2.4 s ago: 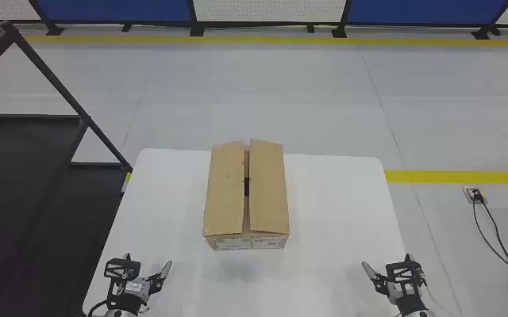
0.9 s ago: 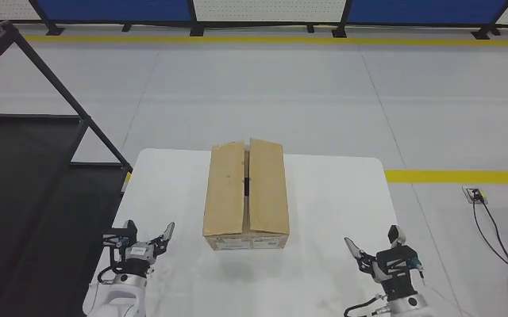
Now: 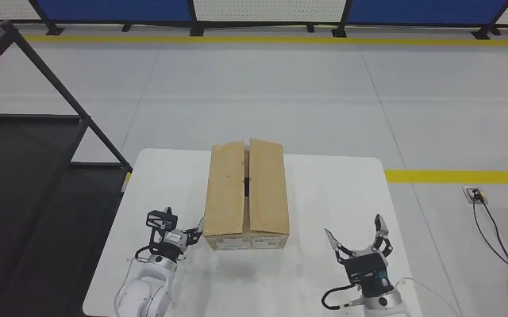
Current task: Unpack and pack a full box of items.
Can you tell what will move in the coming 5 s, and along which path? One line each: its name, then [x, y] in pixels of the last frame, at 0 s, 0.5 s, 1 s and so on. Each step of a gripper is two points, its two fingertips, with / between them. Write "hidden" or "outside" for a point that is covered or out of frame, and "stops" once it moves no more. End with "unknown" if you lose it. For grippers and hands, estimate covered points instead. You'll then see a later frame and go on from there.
brown cardboard box: [247, 197] [252, 197] [257, 197] [258, 197] [259, 197] [260, 197] [263, 200] [266, 201] stops
left gripper: [169, 208]/[204, 218] [187, 212]/[218, 226] [204, 216]/[231, 234] [191, 211]/[227, 227] [169, 206]/[208, 216] [165, 205]/[204, 214] [167, 206]/[206, 216] [169, 206]/[207, 218] [164, 203]/[203, 211] [154, 206]/[194, 210] [145, 209]/[185, 209]
right gripper: [325, 229]/[379, 214] [307, 231]/[350, 213] [289, 233]/[321, 212] [292, 226]/[315, 200] [296, 214]/[299, 203] [300, 211]/[298, 204] [306, 211]/[304, 204] [314, 217]/[317, 199] [282, 258]/[313, 227] [274, 256]/[300, 228] [266, 253]/[287, 229]

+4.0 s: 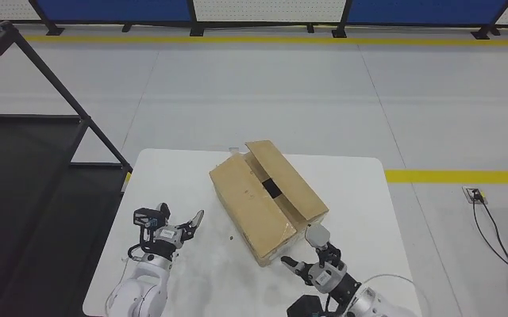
brown cardboard box: [267, 202] [267, 200] [268, 199] [270, 196] [274, 193] [276, 193] [276, 193] [277, 193] [280, 193] stops
clear tape strip: [234, 151] [234, 151] [234, 151] [233, 153] [231, 156] [230, 157] stops
left gripper: [164, 203]/[203, 211] [154, 206]/[194, 210] [145, 209]/[185, 209] [143, 210]/[183, 208] [147, 208]/[187, 207] [148, 207]/[189, 206] [159, 191]/[198, 193] [165, 181]/[203, 187] [162, 183]/[201, 189] [159, 184]/[199, 192] [154, 174]/[194, 183]
right gripper: [282, 258]/[313, 227] [274, 256]/[300, 228] [266, 253]/[287, 229] [277, 247]/[299, 225] [301, 238]/[328, 218] [316, 231]/[351, 213] [330, 230]/[376, 213] [338, 228]/[389, 213] [341, 225]/[393, 210] [343, 222]/[397, 207] [349, 216]/[409, 204]

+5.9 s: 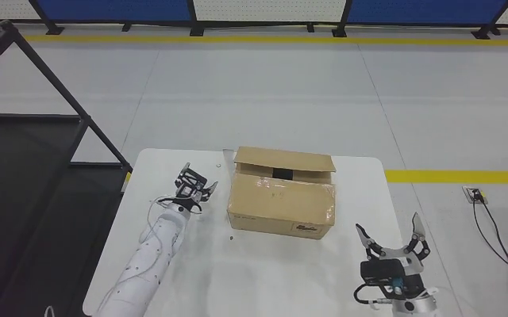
clear tape strip: [229, 161] [229, 161] [227, 161] [216, 167] [205, 173] [201, 177] [196, 179] [192, 184] [191, 190] [192, 193] [194, 194]
left gripper: [188, 163]/[217, 182] [206, 155]/[228, 178] [203, 151]/[225, 174] [192, 158]/[219, 177] [181, 166]/[214, 179] [182, 166]/[214, 181] [176, 166]/[207, 180] [159, 174]/[192, 184] [152, 184]/[185, 193] [154, 192]/[187, 202] [149, 199]/[186, 210]
right gripper: [356, 224]/[416, 212] [369, 232]/[433, 224] [370, 231]/[433, 223] [365, 228]/[427, 217] [360, 224]/[420, 211] [357, 225]/[416, 212] [355, 228]/[414, 215] [349, 225]/[406, 209] [344, 220]/[399, 203] [341, 221]/[395, 202] [337, 217]/[388, 194]

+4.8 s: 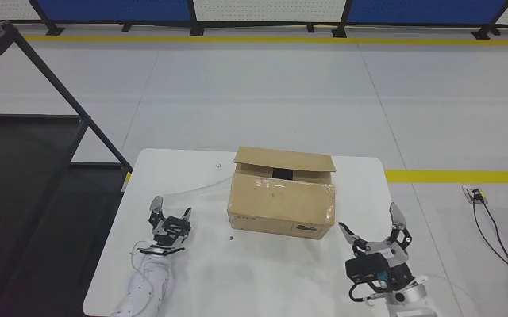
brown cardboard box: [283, 193] [283, 193] [283, 193] [283, 193] [283, 193] [281, 193] [275, 196] [273, 200] [273, 204] stops
left gripper: [158, 197]/[190, 208] [136, 202]/[179, 212] [136, 197]/[181, 207] [128, 196]/[174, 205] [128, 194]/[174, 203] [130, 195]/[175, 204] [130, 194]/[176, 202] [133, 190]/[178, 198] [153, 177]/[194, 192] [173, 166]/[210, 187] [181, 166]/[216, 191]
right gripper: [339, 223]/[393, 203] [334, 208]/[379, 181] [327, 206]/[365, 181] [328, 196]/[347, 180] [323, 191]/[339, 184] [324, 193]/[332, 187] [320, 200]/[324, 194] [316, 210]/[321, 204] [323, 218]/[325, 204] [331, 231]/[325, 204] [331, 253]/[321, 218]

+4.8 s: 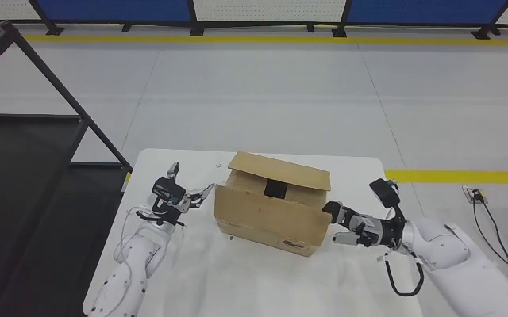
brown cardboard box: [273, 204] [272, 205] [270, 211] [269, 215] [269, 214] [269, 213] [269, 212] [270, 212] stops
left gripper: [177, 162]/[214, 185] [187, 172]/[219, 201] [190, 186]/[219, 219] [189, 196]/[217, 230] [188, 198]/[217, 230] [187, 200]/[217, 230] [189, 199]/[219, 229] [193, 198]/[221, 228] [193, 197]/[218, 225] [172, 190]/[207, 212] [171, 191]/[206, 208]
right gripper: [333, 239]/[324, 208] [328, 273]/[318, 232] [338, 259]/[328, 228] [345, 225]/[336, 210] [333, 196]/[330, 194] [322, 167]/[324, 178] [313, 152]/[321, 167] [306, 142]/[320, 160] [308, 141]/[321, 160] [311, 133]/[320, 149] [312, 136]/[320, 151]

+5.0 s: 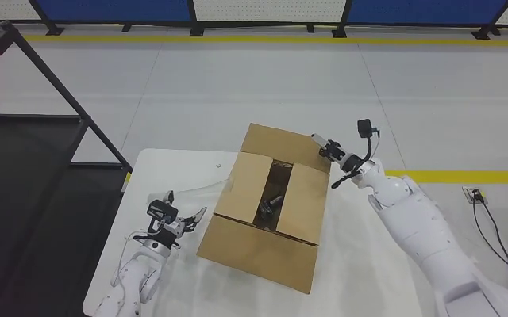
brown cardboard box: [268, 208] [268, 208] [272, 208] [276, 207] [279, 207] [279, 207] [279, 207] [278, 207] [275, 207] [272, 206] [268, 205]
clear tape strip: [188, 195] [188, 195] [191, 196] [193, 197] [194, 198] [193, 198] [191, 197] [187, 197] [184, 197] [179, 197] [175, 197]
left gripper: [171, 191]/[206, 208] [199, 204]/[205, 205] [203, 206]/[208, 207] [207, 208]/[211, 210] [203, 207]/[214, 213] [188, 203]/[214, 219] [181, 201]/[217, 228] [189, 193]/[226, 221] [176, 188]/[215, 208] [164, 193]/[203, 208] [152, 198]/[190, 208]
right gripper: [312, 136]/[320, 151] [306, 143]/[312, 156] [291, 158]/[297, 170] [276, 173]/[281, 184] [261, 180]/[268, 190] [247, 175]/[258, 185] [232, 171]/[246, 181] [219, 176]/[233, 180] [221, 182]/[233, 179] [236, 181]/[244, 180] [250, 179]/[256, 182]

